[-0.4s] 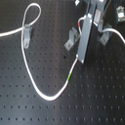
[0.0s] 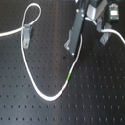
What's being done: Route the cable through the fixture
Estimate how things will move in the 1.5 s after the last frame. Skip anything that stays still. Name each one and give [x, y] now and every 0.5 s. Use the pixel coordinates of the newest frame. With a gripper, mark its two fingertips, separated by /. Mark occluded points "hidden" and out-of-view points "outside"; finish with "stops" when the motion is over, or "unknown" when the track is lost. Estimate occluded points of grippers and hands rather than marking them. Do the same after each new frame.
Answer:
robot gripper: [98, 32]/[99, 29] [97, 26]/[98, 23] [101, 19]/[102, 16] [102, 19]/[103, 17]

